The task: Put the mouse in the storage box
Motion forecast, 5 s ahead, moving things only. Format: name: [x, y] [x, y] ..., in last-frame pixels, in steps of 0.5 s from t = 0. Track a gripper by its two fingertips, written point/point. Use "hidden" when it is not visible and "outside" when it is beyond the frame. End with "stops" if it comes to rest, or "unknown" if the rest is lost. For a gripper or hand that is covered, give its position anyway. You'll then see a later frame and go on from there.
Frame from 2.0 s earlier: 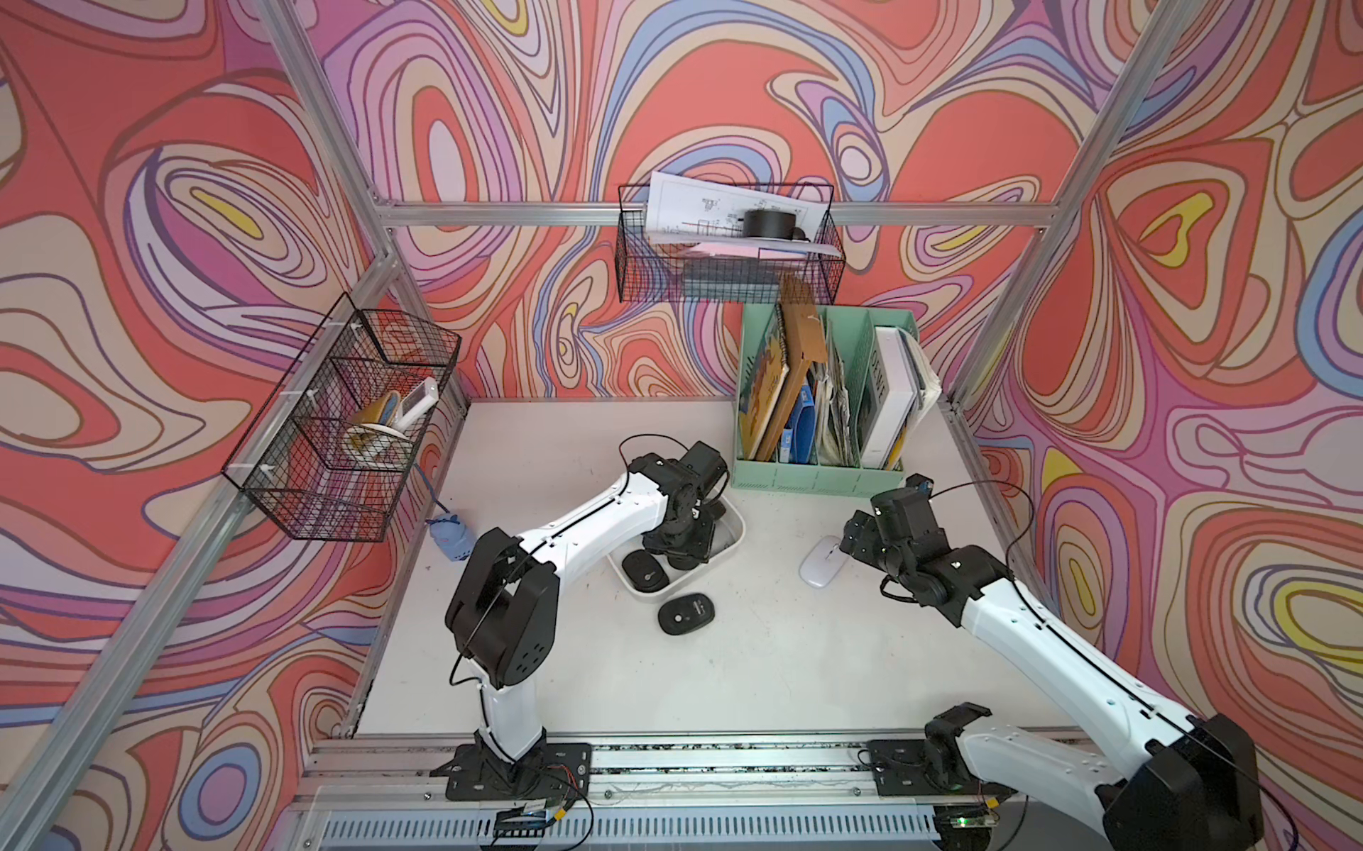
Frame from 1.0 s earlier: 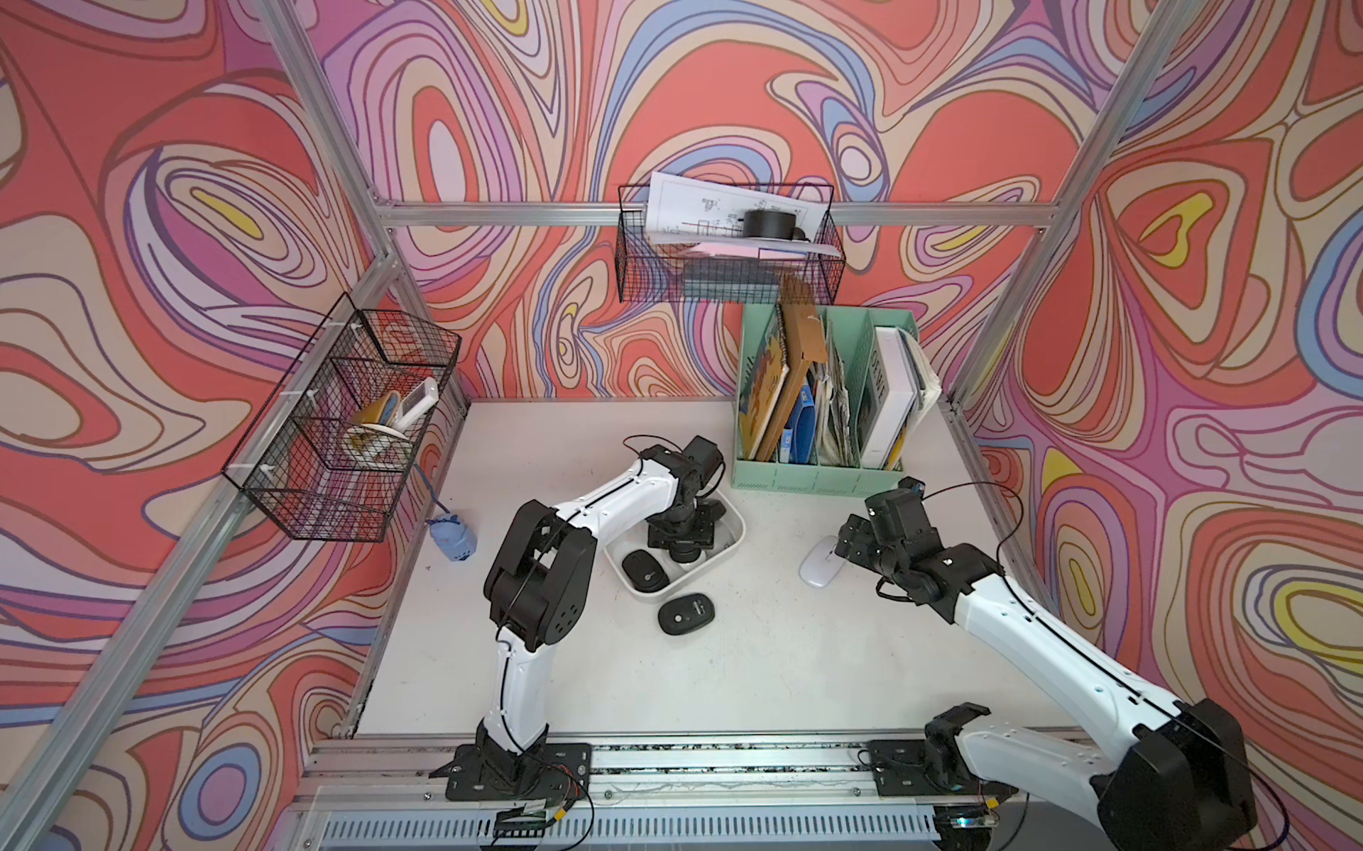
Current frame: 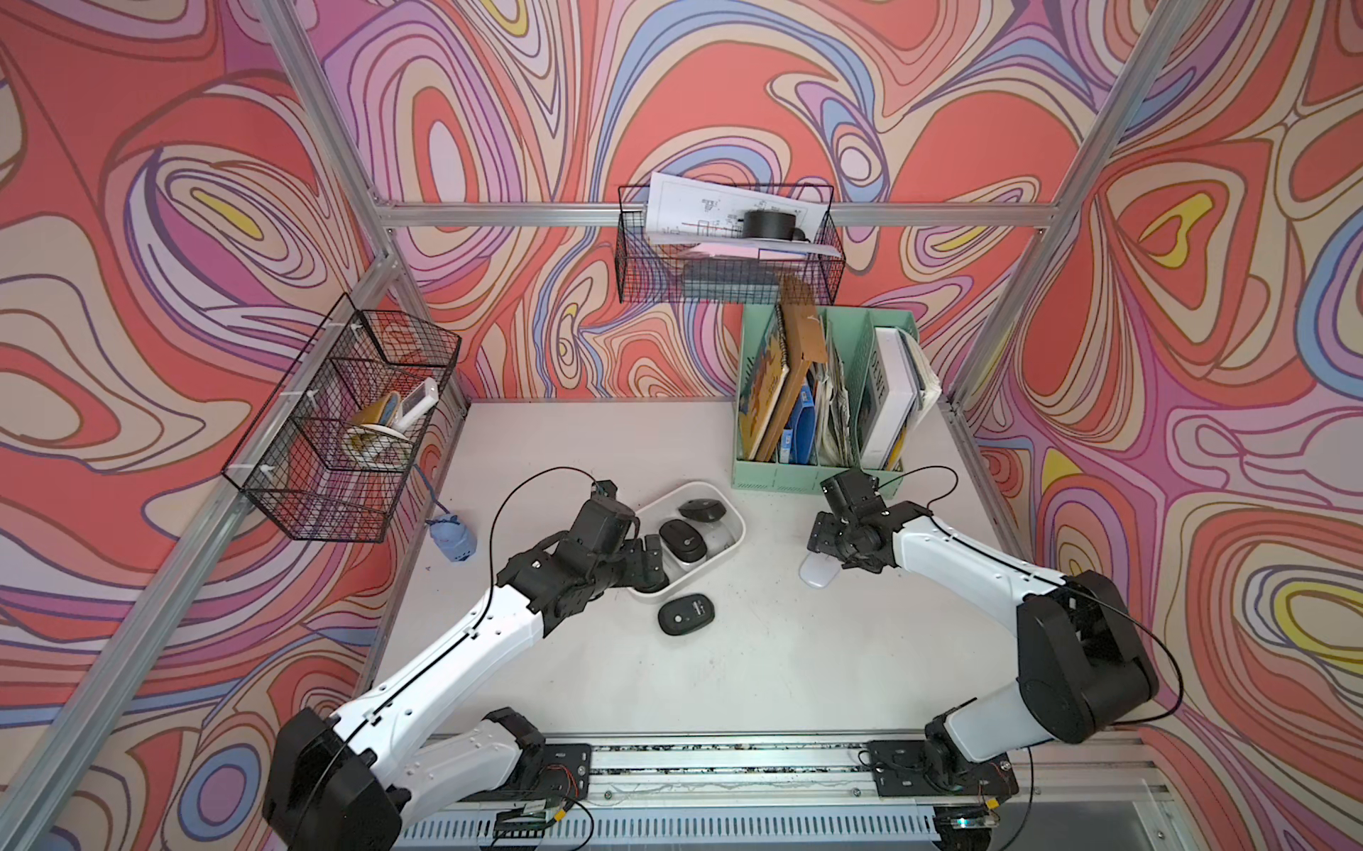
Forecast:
white mouse: [822, 562] [822, 562] [822, 562] [802, 554] [779, 545] hidden hidden hidden [641, 551] stops
robot's left gripper: [604, 555]/[660, 551] [582, 556]/[638, 548] [580, 555]/[635, 546] [573, 550]/[629, 540] [527, 560]/[584, 540] [498, 578]/[554, 551] [495, 583]/[551, 555] [494, 583]/[550, 555] [539, 583]/[596, 564] [601, 631]/[653, 621] [635, 633]/[686, 631]
robot's right gripper: [818, 537]/[859, 551] [813, 550]/[852, 564] [808, 556]/[844, 569] [806, 555]/[835, 564] [732, 514]/[763, 514] [643, 544]/[672, 534] [629, 552]/[657, 540] [622, 565]/[657, 548] [647, 544]/[687, 530] [732, 522]/[775, 522] [749, 530]/[792, 533]

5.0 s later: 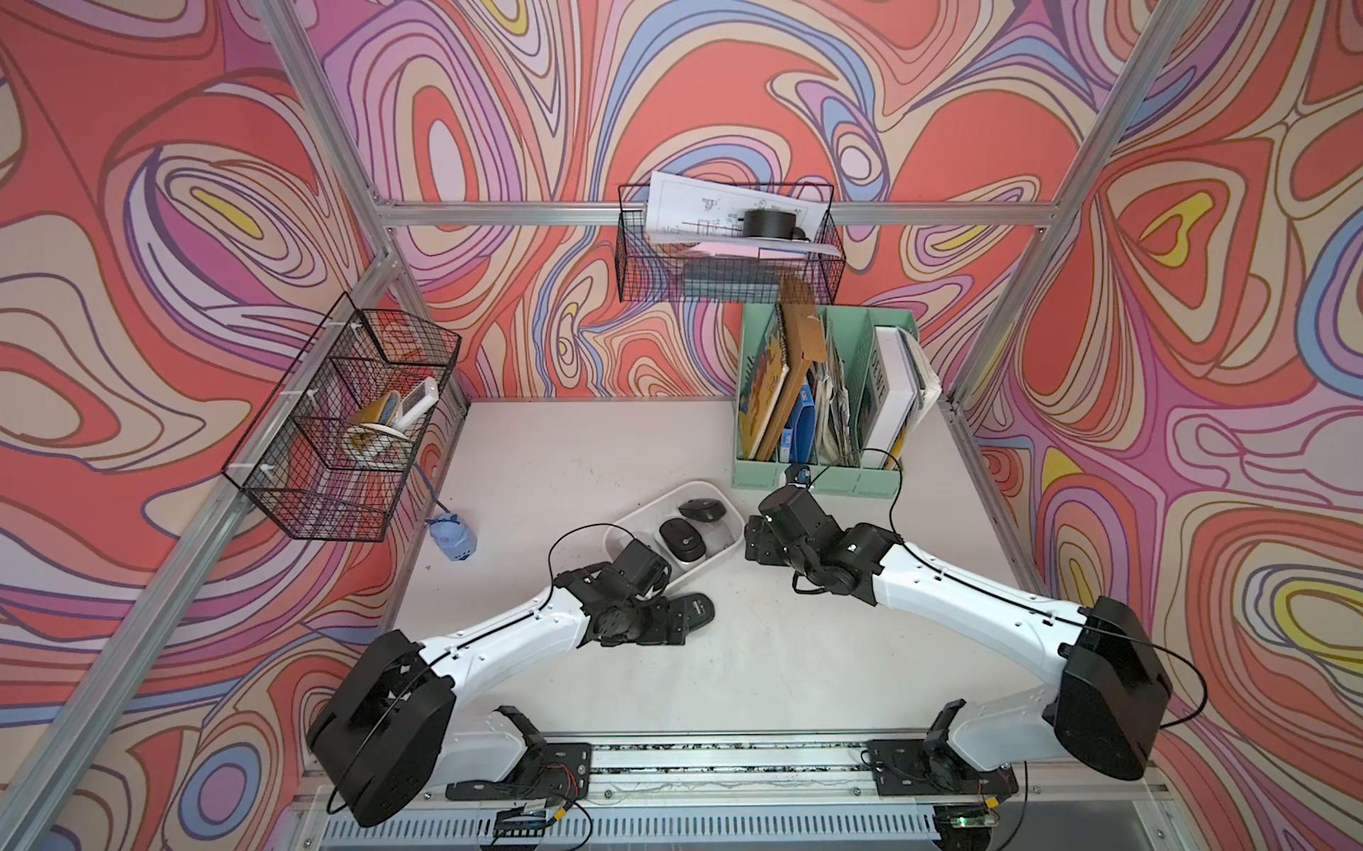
flat black mouse: [686, 615] [686, 615] [686, 613] [690, 617] [694, 566] [688, 540] stops
rounded black mouse: [681, 538] [681, 538] [681, 530] [681, 530] hidden hidden hidden hidden hidden hidden [662, 515]
robot's left gripper: [635, 633]/[686, 631] [650, 623]/[696, 625] [671, 612]/[705, 613] [687, 616]/[703, 617] [689, 561]/[708, 563] [665, 521]/[683, 525] [643, 509]/[659, 517] [642, 510]/[657, 520] [642, 514]/[666, 530] [645, 508]/[681, 520] [576, 508]/[637, 507]
robot's right gripper: [749, 530]/[792, 533] [749, 531]/[792, 534] [749, 531]/[792, 535] [750, 533]/[792, 536] [796, 510]/[844, 521] [833, 516]/[888, 529] [855, 523]/[912, 537] [855, 525]/[913, 539] [856, 525]/[914, 539] [857, 526]/[915, 540] [855, 510]/[916, 527]

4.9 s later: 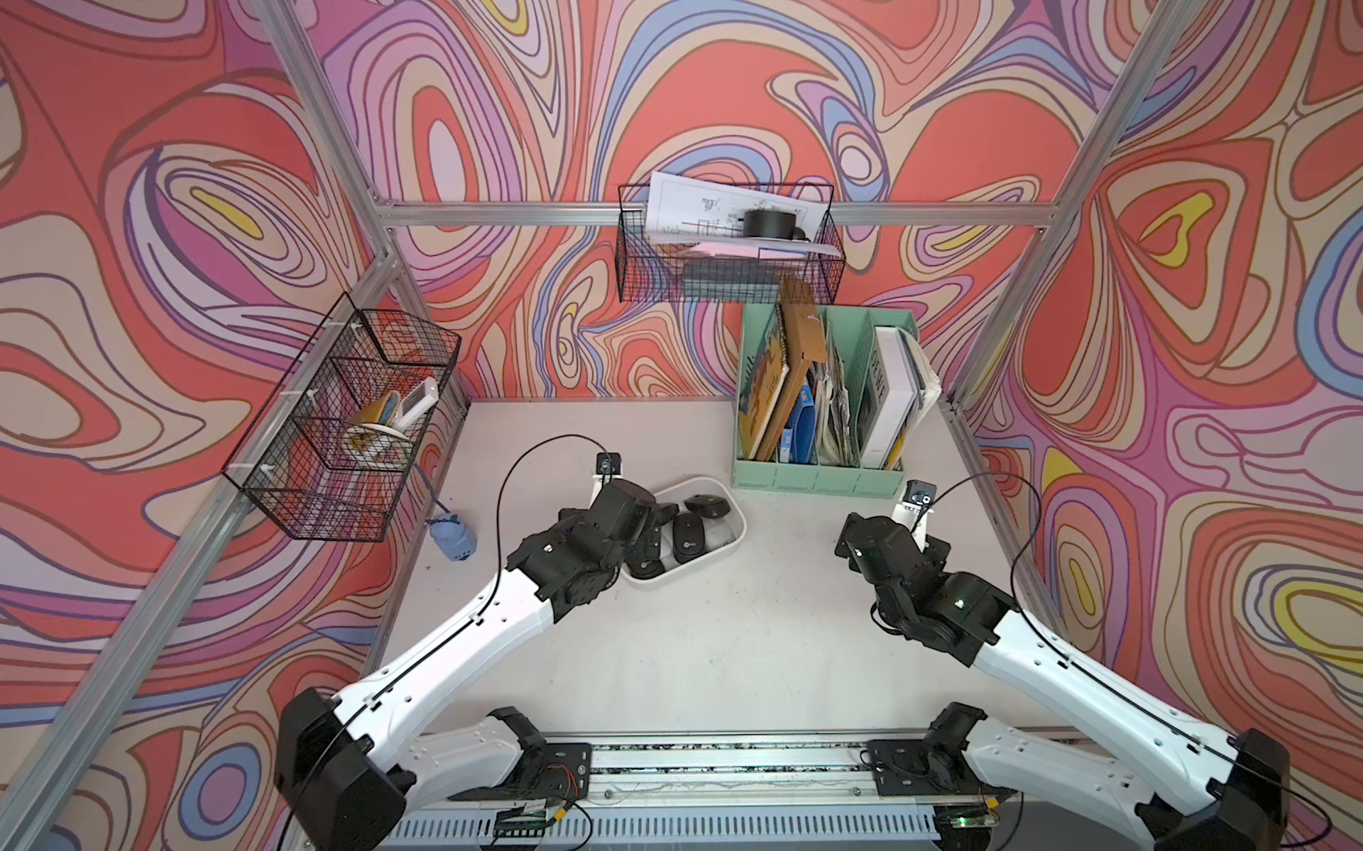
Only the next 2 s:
robot's left gripper: [589, 518]/[648, 519] [510, 509]/[566, 497] [521, 524]/[573, 523] [514, 517]/[567, 513] [515, 517]/[567, 513]
robot's right gripper: [855, 517]/[916, 535] [885, 477]/[944, 496] [880, 492]/[935, 506] [874, 488]/[928, 497] [872, 486]/[923, 494]

